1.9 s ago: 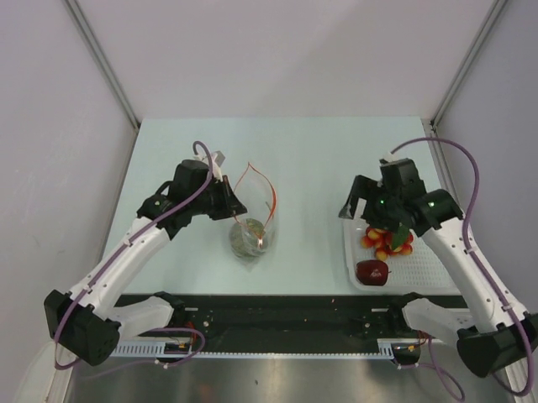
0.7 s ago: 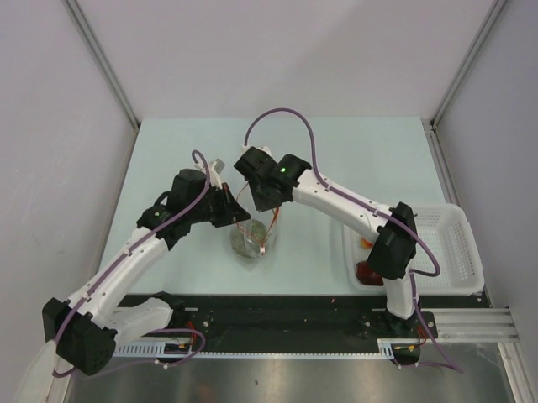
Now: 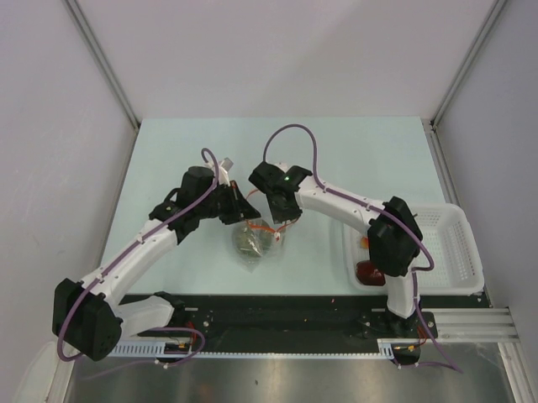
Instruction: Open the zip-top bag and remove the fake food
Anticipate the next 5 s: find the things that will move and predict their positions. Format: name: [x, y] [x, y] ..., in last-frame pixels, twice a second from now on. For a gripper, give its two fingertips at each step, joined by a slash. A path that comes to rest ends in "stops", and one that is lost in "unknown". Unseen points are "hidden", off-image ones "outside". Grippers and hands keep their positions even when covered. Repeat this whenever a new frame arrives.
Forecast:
clear zip-top bag with orange zipper: [261, 227] [261, 227] [261, 227] [261, 228] [262, 224] [265, 214] [271, 216] [277, 226] [283, 231] [283, 225] [274, 222]
green netted fake melon with stem: [253, 239] [251, 239] [253, 232] [256, 224] [260, 216] [269, 203] [273, 213] [259, 227] [260, 222] [266, 212] [262, 216]
robot's left gripper: [260, 214]/[260, 214] [261, 214]/[261, 214] [260, 218]/[260, 218] [260, 220]/[260, 220] [260, 218]/[260, 218] [252, 212]/[252, 212] [251, 208]/[251, 208] [248, 211]/[248, 211] [250, 215]/[250, 215] [257, 213]/[257, 213] [258, 213]/[258, 213]
robot's right gripper: [282, 220]/[290, 218] [282, 216]/[285, 216] [276, 214]/[276, 214] [267, 197]/[267, 197] [263, 192]/[263, 192] [280, 181]/[280, 181] [260, 192]/[260, 192] [237, 186]/[237, 186] [238, 182]/[238, 182] [258, 166]/[258, 166] [227, 167]/[227, 167]

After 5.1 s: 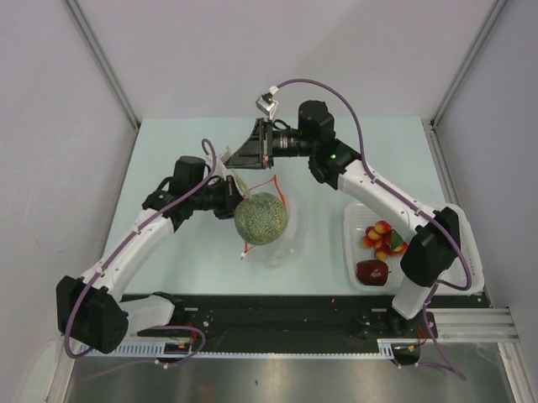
clear zip-top bag with orange zipper: [271, 222] [252, 208] [243, 204] [237, 202] [235, 206] [228, 203] [214, 195] [195, 187] [191, 188] [208, 203] [210, 204]
green netted fake melon with stem: [261, 218] [262, 200] [336, 202] [429, 210] [431, 227] [429, 235] stops
robot's left gripper: [255, 213]/[255, 213] [229, 201]/[229, 201] [226, 200]/[226, 200] [222, 193]/[222, 193] [223, 201]/[223, 201] [219, 200]/[219, 200] [210, 196]/[210, 196] [167, 183]/[167, 183] [198, 195]/[198, 195] [213, 197]/[239, 200] [239, 203]/[263, 204]
robot's right gripper: [226, 163]/[226, 163] [279, 162]/[279, 162] [366, 160]/[366, 160] [462, 192]/[463, 192] [460, 207]/[460, 207] [454, 211]/[457, 215] [439, 204]/[462, 230] [420, 170]/[452, 191] [383, 162]/[416, 176] [342, 185]/[371, 196] [322, 202]/[347, 212]

